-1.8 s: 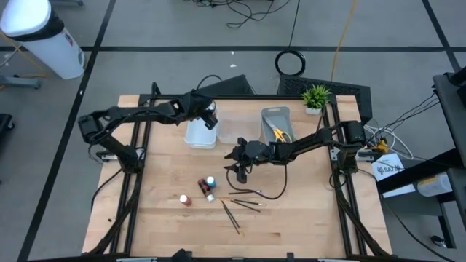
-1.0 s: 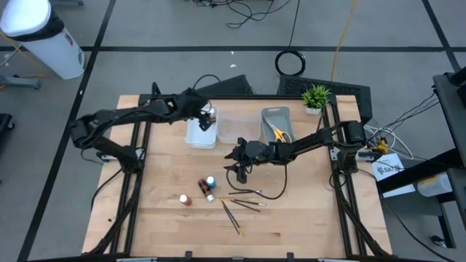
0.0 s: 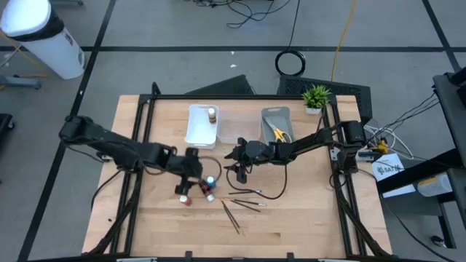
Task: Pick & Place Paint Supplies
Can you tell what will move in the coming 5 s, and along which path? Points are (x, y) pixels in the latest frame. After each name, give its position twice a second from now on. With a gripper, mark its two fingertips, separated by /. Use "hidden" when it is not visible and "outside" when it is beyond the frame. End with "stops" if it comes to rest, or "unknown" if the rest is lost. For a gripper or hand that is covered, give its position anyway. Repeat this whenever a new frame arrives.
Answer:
dark paint bottle: (206, 190) (207, 190) hidden hidden hidden (216, 173) (218, 173) (219, 174) (223, 169) (226, 162) (226, 160)
red paint bottle: (186, 200) (199, 204) (205, 206) stops
robot's left gripper: (201, 169)/(198, 183) (205, 179)/(200, 191) (204, 180)/(201, 193) (191, 181)/(190, 186) (208, 174)/(207, 180) (216, 168)/(215, 175) (222, 172)/(221, 178) (223, 171)/(221, 177) (216, 164)/(215, 176) (204, 152)/(206, 163) (223, 155)/(223, 167)
robot's right gripper: (223, 167)/(224, 158) (223, 167)/(224, 158) (223, 167)/(224, 158) (223, 167)/(224, 158) (223, 166)/(223, 158) (223, 181)/(220, 171) (219, 184)/(217, 168) (216, 179)/(215, 171) (220, 172)/(220, 167) (225, 161)/(226, 156) (224, 166)/(225, 161)

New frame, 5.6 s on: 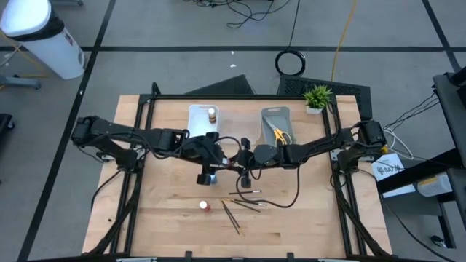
dark paint bottle: (226, 162) (224, 160) (204, 120) (196, 107) (197, 111) hidden (196, 114) stops
robot's left gripper: (226, 158)/(224, 168) (222, 154)/(221, 160) (196, 115)/(198, 121) (191, 102)/(194, 106) (196, 106)/(199, 109) (194, 110)/(197, 113) (187, 102)/(197, 112) (195, 112)/(197, 129) (194, 123)/(193, 141) (198, 130)/(197, 147) (205, 140)/(203, 156)
robot's right gripper: (224, 167)/(225, 162) (225, 168)/(225, 158) (226, 169)/(226, 156) (226, 169)/(226, 156) (226, 169)/(227, 156) (226, 169)/(227, 156) (226, 169)/(227, 157) (225, 184)/(225, 172) (214, 190)/(215, 175) (210, 186)/(211, 174) (210, 182)/(211, 177)

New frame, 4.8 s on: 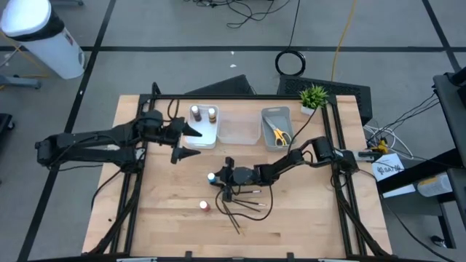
blue paint bottle: (212, 178) (214, 178) (214, 178) (214, 178) (214, 177) (214, 176) (211, 172) (206, 152) (202, 133) (206, 131) (208, 132)
robot's left gripper: (202, 136)/(200, 152) (209, 154)/(207, 170) (214, 162)/(213, 180) (214, 166)/(212, 184) (216, 170)/(214, 182) (216, 171)/(215, 179) (213, 167)/(213, 173) (207, 148)/(208, 154) (199, 125)/(201, 131) (205, 123)/(207, 128) (211, 128)/(213, 133)

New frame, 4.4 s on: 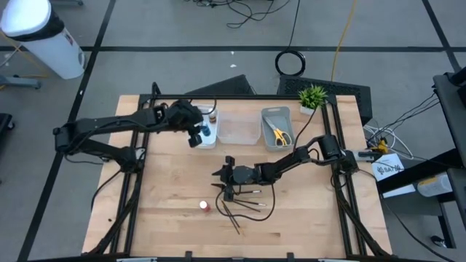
red paint bottle: (205, 206) (205, 206) (205, 206) (205, 206) (205, 206) (205, 206) (205, 206) (205, 206) (204, 202) (195, 150) (191, 126)
robot's left gripper: (203, 121)/(205, 126) (210, 127)/(212, 132) (213, 129)/(214, 134) (211, 127)/(215, 140) (204, 136)/(206, 151) (203, 185)/(198, 202) (208, 195)/(202, 211) (208, 197)/(204, 209) (206, 197)/(204, 203) (193, 140)/(195, 146) (183, 116)/(187, 120)

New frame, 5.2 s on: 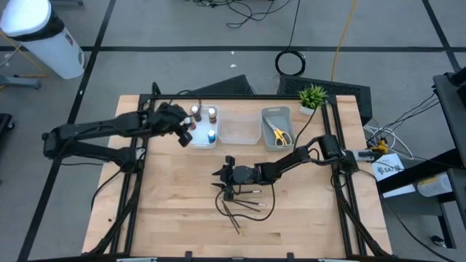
red paint bottle: (190, 123) (195, 135) stops
robot's left gripper: (188, 118)/(191, 123) (196, 132)/(199, 136) (194, 134)/(198, 139) (192, 129)/(196, 135) (193, 137)/(195, 144) (198, 157)/(196, 166) (208, 182)/(206, 191) (229, 199)/(227, 208) (233, 196)/(232, 204) stops
robot's right gripper: (211, 183)/(212, 175) (212, 184)/(212, 176) (211, 183)/(212, 175) (211, 183)/(212, 175) (220, 195)/(219, 187) (245, 219)/(239, 210) (252, 200)/(252, 191) (257, 193)/(257, 192) (259, 192)/(259, 192) (261, 192)/(261, 192) (255, 195)/(255, 195)

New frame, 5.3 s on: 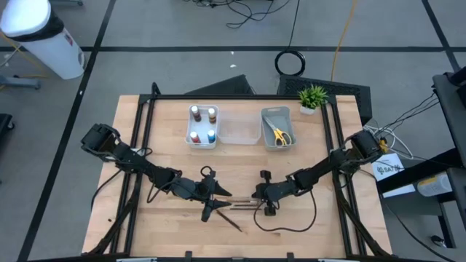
flat-tipped paintbrush: (242, 201) (243, 197) (243, 196) (243, 196) (241, 196) (242, 198) (241, 199) (245, 199) (248, 196) (249, 194) (250, 192)
robot's right gripper: (256, 195)/(256, 195) (252, 194)/(252, 194) (253, 206)/(253, 206) (252, 209)/(252, 209) (253, 203)/(253, 203) (250, 198)/(250, 198) (244, 184)/(244, 184) (248, 190)/(248, 190) (254, 211)/(254, 211) stops

